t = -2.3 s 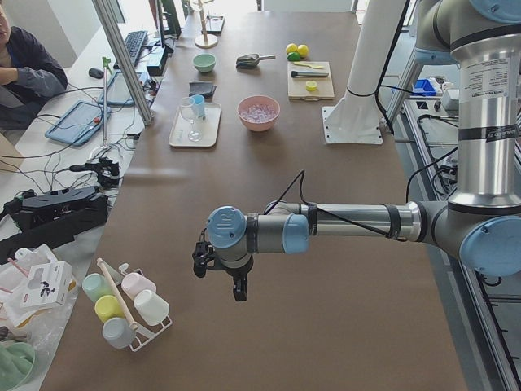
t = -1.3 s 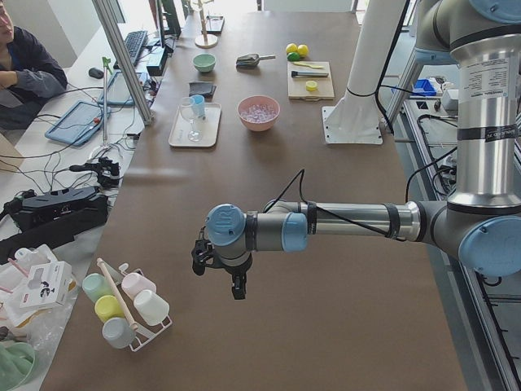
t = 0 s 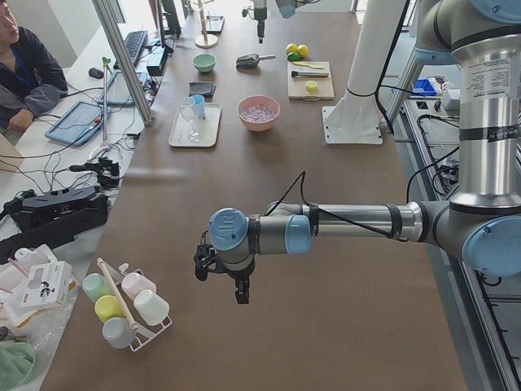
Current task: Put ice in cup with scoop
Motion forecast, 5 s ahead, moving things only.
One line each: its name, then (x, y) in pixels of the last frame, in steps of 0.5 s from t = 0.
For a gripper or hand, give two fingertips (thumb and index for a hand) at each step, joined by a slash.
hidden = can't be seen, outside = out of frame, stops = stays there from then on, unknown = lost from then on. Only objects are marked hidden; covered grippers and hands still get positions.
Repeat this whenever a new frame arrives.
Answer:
metal scoop: (251, 60) (251, 60) (251, 60) (251, 59) (251, 59) (249, 53) (248, 49) (247, 48) (249, 46) (253, 44) (253, 44)
human hand: (13, 119)/(9, 126) (14, 119)/(10, 126) (14, 119)/(11, 126) (14, 119)/(11, 126) (14, 119)/(11, 126) (13, 119)/(10, 126) (10, 104)/(6, 111) (6, 81)/(2, 86) (3, 68)/(0, 73) outside outside
robot's left gripper: (246, 296)/(246, 266) (245, 297)/(245, 266) (248, 301)/(250, 270) (237, 271)/(245, 243) (234, 229)/(248, 208) (247, 182)/(263, 166) (261, 161)/(280, 152) (260, 147)/(279, 140) (258, 137)/(278, 133) (254, 135)/(273, 135) (249, 136)/(268, 137)
robot's right gripper: (259, 43)/(260, 37) (264, 53)/(265, 47) (268, 60)/(268, 53) (268, 64)/(268, 59) (268, 62)/(269, 61) (269, 57)/(269, 56) (263, 49)/(262, 48) (260, 46)/(258, 45) (263, 42)/(260, 41) (260, 30)/(257, 30) (248, 27)/(244, 28)

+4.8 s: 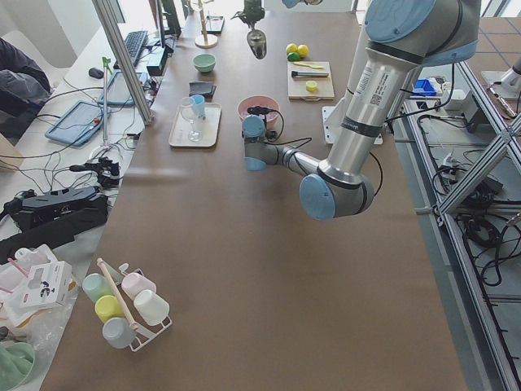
metal scoop: (256, 42) (245, 48) (252, 57) (255, 63) (257, 68) (255, 73) (253, 78) (254, 82) (257, 86) (258, 90) (257, 93)
robot's right gripper: (251, 26)/(248, 27) (239, 30)/(236, 31) (246, 37)/(242, 38) (256, 43)/(252, 44) (256, 46)/(252, 47) (254, 51)/(250, 51) (254, 54)/(250, 55) (255, 57)/(251, 58) (260, 62)/(256, 62) (261, 65)/(257, 65) (261, 68)/(257, 68)

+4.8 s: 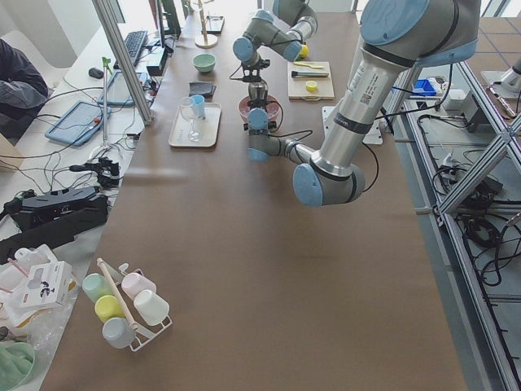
robot's right gripper: (260, 67)/(256, 67) (261, 71)/(257, 71) (262, 74)/(258, 74) (261, 78)/(258, 78) (261, 80)/(257, 80) (261, 81)/(257, 80) (263, 80)/(259, 79) (266, 79)/(262, 78) (266, 82)/(263, 81) stops

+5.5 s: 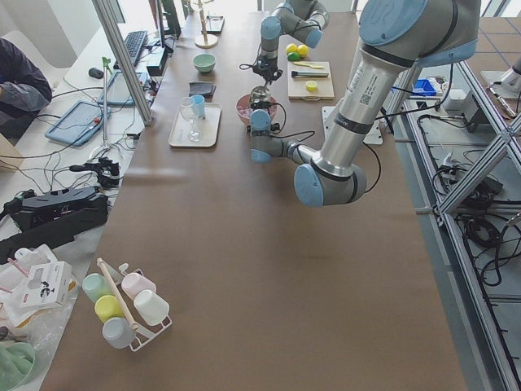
metal scoop: (260, 96) (260, 97) (259, 96) (257, 94) (252, 91) (241, 82) (230, 73) (219, 66) (211, 68) (208, 70) (211, 73)
robot's left gripper: (254, 130)/(272, 129) (254, 130)/(272, 129) (254, 130)/(272, 129) (254, 130)/(271, 128) (254, 130)/(271, 129) (254, 130)/(271, 129) (253, 132)/(271, 130) (253, 136)/(271, 132) (249, 150)/(268, 143) (228, 169)/(248, 164) (221, 182)/(242, 178)
robot's right gripper: (269, 83)/(265, 82) (269, 85)/(265, 84) (269, 85)/(266, 84) (269, 87)/(265, 85) (268, 87)/(265, 85) (262, 84)/(259, 82) (250, 73)/(248, 71) (240, 63)/(238, 61) (230, 64)/(229, 62) (229, 63)/(228, 61) (234, 62)/(232, 60)

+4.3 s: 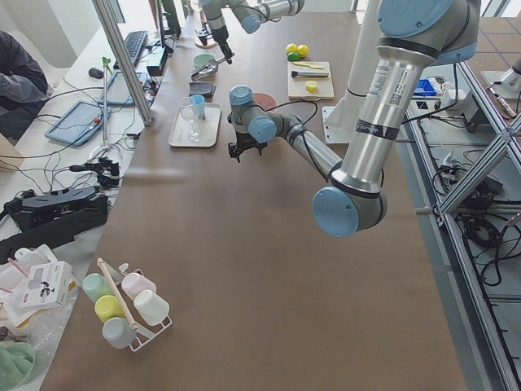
metal scoop: (207, 69) (210, 72) (212, 74) (214, 76) (212, 78) (211, 76) (210, 74) (216, 64) (227, 48) (236, 48) (244, 54)
robot's left gripper: (238, 161)/(258, 155) (221, 177)/(242, 173) (216, 195)/(237, 190) (214, 251)/(233, 235) (233, 303)/(241, 273) (240, 314)/(245, 282) (241, 314)/(246, 282) (242, 308)/(242, 276) (236, 304)/(237, 273) (231, 297)/(233, 266) (232, 296)/(234, 265)
robot's right gripper: (229, 63)/(228, 62) (231, 62)/(230, 60) (235, 63)/(234, 61) (235, 64)/(234, 62) (233, 64)/(231, 63) (230, 64)/(229, 62) (230, 62)/(228, 61) (232, 50)/(230, 48) (247, 38)/(246, 36) (252, 42)/(252, 40) (260, 53)/(260, 50)

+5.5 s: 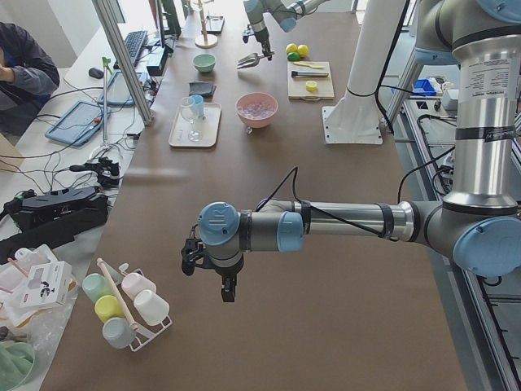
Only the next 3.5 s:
human hand: (2, 68)/(0, 74) (2, 68)/(0, 74) (2, 68)/(0, 74) (3, 68)/(0, 74) (4, 64)/(0, 68) (5, 41)/(1, 36) (5, 26)/(1, 16) (3, 26)/(0, 16)
robot's right gripper: (268, 60)/(268, 58) (272, 62)/(272, 60) (272, 64)/(273, 59) (270, 63)/(270, 54) (253, 39)/(255, 32) (247, 4)/outside outside outside

